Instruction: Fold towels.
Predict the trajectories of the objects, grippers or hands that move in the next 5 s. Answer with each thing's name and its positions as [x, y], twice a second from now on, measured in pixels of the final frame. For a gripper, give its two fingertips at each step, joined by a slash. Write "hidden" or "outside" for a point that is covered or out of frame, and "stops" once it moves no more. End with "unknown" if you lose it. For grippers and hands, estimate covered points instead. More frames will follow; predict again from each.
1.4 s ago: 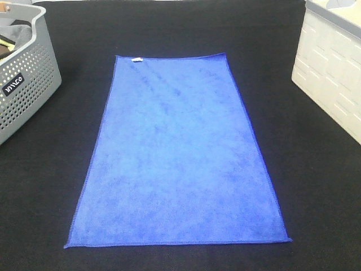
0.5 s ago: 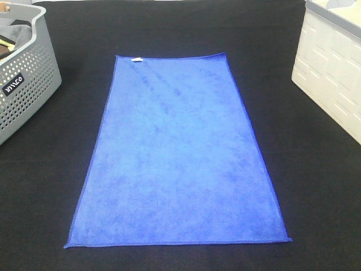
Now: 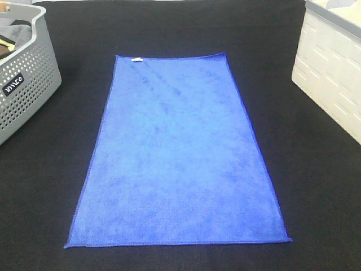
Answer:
left gripper: outside outside outside outside outside outside outside [37, 171]/[2, 189] [52, 180]/[19, 196] [80, 196]/[51, 210] [105, 204]/[83, 214]
right gripper: outside outside outside outside outside outside outside [298, 159]/[350, 176] [282, 169]/[330, 185] [252, 187]/[294, 202] [237, 200]/[266, 212]

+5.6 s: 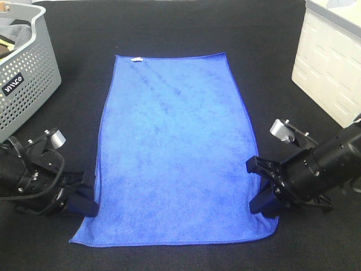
blue towel: [176, 159] [171, 171] [170, 185] [168, 143] [167, 121] [168, 111] stops
left gripper: [98, 211]/[96, 214] [69, 228]/[67, 233] [53, 260]/[51, 265] [77, 162]/[75, 165] [94, 95]/[92, 98] [105, 73]/[102, 76] [109, 71]/[100, 74] [116, 74]/[89, 80] [111, 94]/[82, 102] [106, 114]/[76, 123] [105, 126]/[74, 136]
right gripper: [250, 208]/[261, 213] [266, 224]/[277, 229] [278, 253]/[289, 258] [251, 149]/[256, 151] [226, 89]/[230, 92] [220, 67]/[223, 69] [220, 69]/[229, 73] [214, 72]/[240, 80] [221, 88]/[247, 97] [227, 104]/[255, 114] [230, 116]/[258, 125]

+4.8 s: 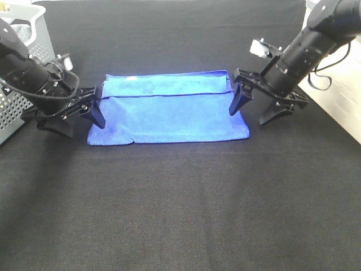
blue towel: [168, 110] [168, 110] [168, 110] [165, 117] [162, 128] [161, 130] [160, 116] [160, 116] [160, 117] [158, 117] [148, 116]
left gripper: [103, 126]/[72, 136] [108, 125]/[77, 135] [108, 128]/[96, 132] [94, 135]/[91, 137] [83, 145]/[80, 147] [81, 138]/[78, 140] [88, 106]/[85, 108] [97, 109]/[84, 113] [110, 111]/[74, 121] [109, 113]/[82, 120] [93, 110]/[89, 112]
right gripper: [231, 114]/[260, 124] [229, 118]/[256, 127] [231, 125]/[242, 128] [236, 134]/[240, 134] [243, 142]/[247, 143] [244, 134]/[248, 136] [234, 104]/[238, 106] [224, 104]/[237, 110] [214, 105]/[246, 119] [213, 105]/[247, 119] [215, 103]/[248, 117]

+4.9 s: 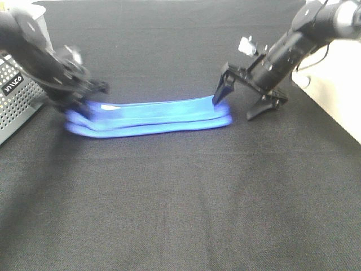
blue towel: [149, 117] [143, 108] [158, 112] [167, 116] [168, 116] [168, 116] [168, 116] stops
left gripper: [91, 115]/[87, 117] [104, 75]/[100, 77] [149, 85]/[145, 87] [203, 90]/[178, 100] [167, 60]/[138, 72] [133, 59]/[103, 68] [123, 59]/[93, 68] [123, 56]/[92, 64] [89, 45]/[61, 52] [39, 31]/[15, 36] outside
right gripper: [214, 104]/[248, 119] [216, 95]/[250, 111] [217, 81]/[253, 97] [218, 78]/[254, 93] [205, 68]/[238, 88] [151, 72]/[180, 98] [152, 84]/[179, 110] [170, 95]/[199, 114] [201, 89]/[237, 101] [241, 75]/[286, 80] outside

